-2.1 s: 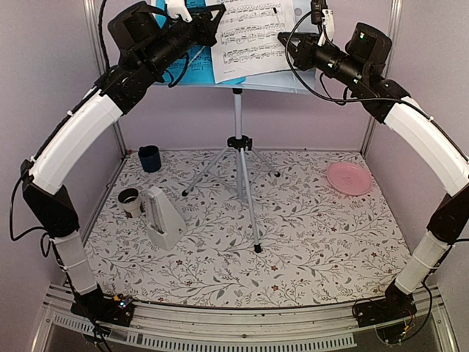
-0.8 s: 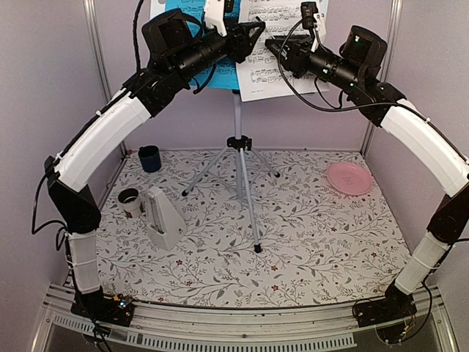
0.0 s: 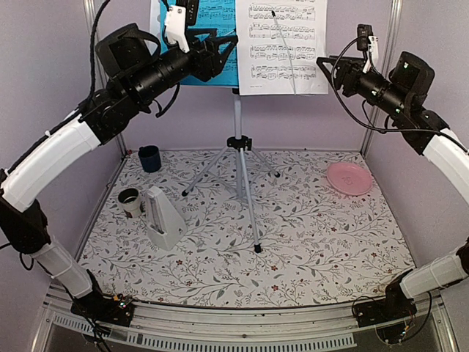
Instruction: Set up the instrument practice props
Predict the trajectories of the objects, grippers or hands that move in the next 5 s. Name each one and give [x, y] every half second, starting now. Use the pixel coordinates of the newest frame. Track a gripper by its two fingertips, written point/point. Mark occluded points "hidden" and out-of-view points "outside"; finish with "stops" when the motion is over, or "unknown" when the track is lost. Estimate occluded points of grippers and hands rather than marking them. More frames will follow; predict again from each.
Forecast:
white metronome: [164, 220] [164, 220] [164, 220] [164, 220] [164, 220] [164, 220] [164, 220] [164, 220] [164, 220] [169, 222] [174, 225]
clear metronome cover: [154, 213] [154, 213] [154, 213] [154, 213] [154, 213] [154, 213] [154, 213] [154, 213] [154, 213] [159, 215] [165, 217]
robot's left gripper: [216, 33]/[236, 40] [223, 81]/[240, 87] [231, 70]/[247, 73] [241, 72]/[245, 72] [244, 63]/[244, 63] [245, 60]/[245, 60] [230, 64]/[249, 70] [174, 102]/[203, 108] [142, 171]/[167, 173] [152, 194]/[173, 199] [158, 195]/[171, 200]
robot's right gripper: [318, 60]/[330, 59] [324, 73]/[332, 75] [317, 78]/[322, 80] [318, 77]/[321, 78] [320, 76]/[320, 76] [319, 77]/[319, 77] [317, 76]/[324, 78] [325, 82]/[340, 85] [303, 146]/[315, 146] [298, 150]/[308, 149] [296, 150]/[307, 150]

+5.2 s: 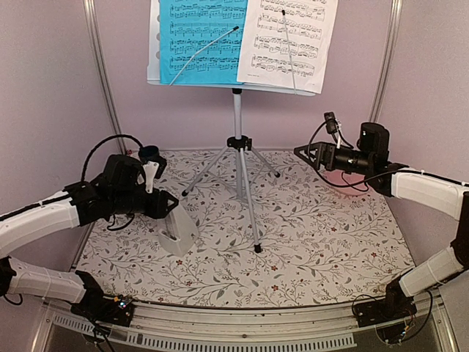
white metronome: [177, 226] [206, 230] [218, 230] [223, 231] [222, 231] [220, 227] [219, 224] [218, 224] [219, 224] [220, 224] [224, 227]
clear metronome cover: [168, 219] [197, 222] [210, 223] [216, 224] [216, 223] [217, 221] [217, 218] [217, 217] hidden hidden hidden
robot's left gripper: [165, 199]/[178, 203] [195, 200]/[207, 203] [210, 199]/[236, 205] [173, 192]/[190, 191] [189, 212]/[196, 213] [198, 234]/[204, 236] [203, 242]/[209, 245] [181, 224]/[191, 227] [170, 214]/[182, 215] [169, 216]/[182, 219] [176, 234]/[185, 241]
robot's right gripper: [295, 152]/[305, 151] [290, 154]/[300, 153] [274, 159]/[285, 156] [256, 179]/[265, 176] [238, 225]/[240, 224] [235, 225]/[237, 224] [229, 216]/[241, 211] [200, 193]/[225, 189] [198, 200]/[227, 200] [207, 210]/[231, 209] [212, 219]/[233, 212]

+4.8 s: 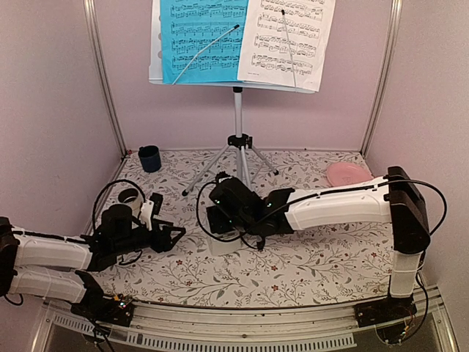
white metronome: [223, 225] [225, 230] [223, 232] [223, 231] [223, 231] [223, 231] [221, 233] [220, 238] [218, 242] [214, 243] [209, 243]
clear metronome cover: hidden [231, 224] [229, 225] [229, 224] [229, 224] [229, 224] [227, 226] [224, 231] [221, 236] [214, 237] [206, 237]
robot's left gripper: [173, 225]/[185, 231] [188, 246]/[198, 260] [200, 246]/[213, 263] [206, 245]/[218, 262] [206, 245]/[218, 261] [206, 245]/[217, 259] [198, 242]/[214, 259] [187, 235]/[203, 249] [189, 247]/[195, 252] [196, 236]/[200, 239] [189, 209]/[203, 216]
robot's right gripper: [210, 215]/[232, 210] [217, 222]/[235, 213] [216, 220]/[233, 213] [216, 219]/[233, 213] [215, 219]/[233, 214] [215, 219]/[233, 214] [213, 222]/[231, 216] [204, 212]/[228, 205] [237, 228]/[245, 225] [233, 236]/[238, 234] [222, 253]/[227, 250]

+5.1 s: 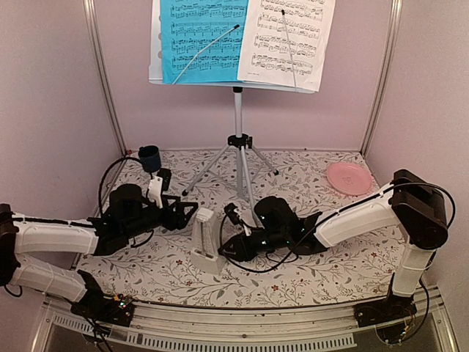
white metronome: [208, 243] [208, 243] [208, 243] [208, 239] [206, 217] [207, 202] [211, 204] [212, 207] [213, 205] [210, 205] [218, 216]
clear metronome cover: [204, 237] [204, 237] [204, 237] [203, 234] [199, 215] [197, 203] [200, 206] [200, 209] [199, 210] [196, 212] [205, 220]
robot's left gripper: [180, 199]/[197, 205] [175, 208]/[196, 221] [190, 223]/[216, 236] [200, 224]/[221, 230] [195, 211]/[215, 221] [197, 180]/[219, 195] [203, 184]/[224, 201] [203, 187]/[224, 205] [201, 187]/[221, 206] [193, 191]/[212, 214] [198, 191]/[217, 210]
robot's right gripper: [219, 252]/[225, 249] [227, 240]/[241, 231] [240, 225]/[260, 216] [241, 227]/[261, 218] [228, 237]/[245, 228] [226, 225]/[238, 216] [227, 220]/[237, 214] [231, 218]/[232, 217] [231, 217]/[231, 217] [231, 215]/[231, 215] [236, 209]/[245, 210]

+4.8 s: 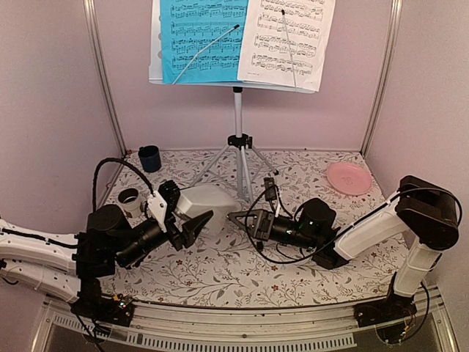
white metronome: [207, 208] [235, 229] [264, 244] [282, 245] [284, 245] [284, 245] [284, 245] [283, 245] [282, 247] stops
clear metronome cover: [193, 214] [223, 230] [254, 238] [275, 237] [276, 238] [276, 238] [276, 238] [276, 238] [275, 240] stops
robot's left gripper: [193, 192]/[212, 213] [209, 203]/[225, 220] [268, 220]/[281, 239] [286, 224]/[300, 240] [274, 215]/[292, 239] [280, 212]/[293, 233] [286, 212]/[295, 226] [285, 213]/[293, 224] [282, 216]/[289, 228] stops
robot's right gripper: [231, 214]/[233, 215] [245, 214]/[258, 211] [292, 184]/[308, 186] [302, 194]/[319, 196] [291, 202]/[308, 204] [288, 209]/[302, 213] [289, 210]/[302, 215] [289, 211]/[301, 215] [289, 215]/[300, 218] [291, 215]/[302, 219] [289, 220]/[299, 223]

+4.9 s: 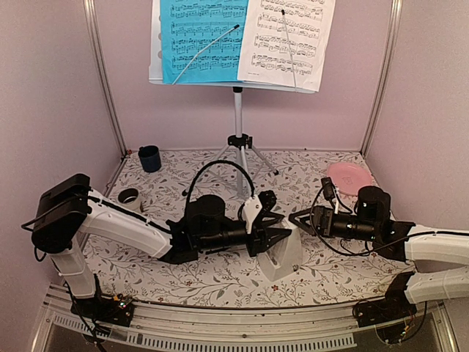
white metronome: [281, 249] [281, 249] [281, 249] [281, 249] [281, 249] [281, 250] [281, 251] [281, 251] [285, 249] [291, 246] [294, 245]
clear metronome cover: [273, 242] [273, 242] [270, 241] [254, 239] [230, 243] [210, 246] [208, 247] [208, 247] hidden hidden hidden
robot's left gripper: [283, 218]/[289, 230] [283, 218]/[289, 230] [278, 221]/[283, 235] [256, 211]/[262, 224] [219, 216]/[228, 222] [219, 220]/[228, 226] [213, 217]/[227, 226] [229, 226]/[235, 235] [253, 264]/[254, 268] [274, 257]/[275, 261] [275, 252]/[277, 256]
robot's right gripper: [289, 219]/[300, 222] [288, 223]/[298, 227] [290, 223]/[298, 227] [288, 221]/[297, 224] [287, 220]/[297, 222] [286, 219]/[298, 220] [292, 220]/[307, 220] [312, 264]/[321, 267] [302, 262]/[309, 266] [301, 234]/[308, 237] [313, 229]/[320, 232]

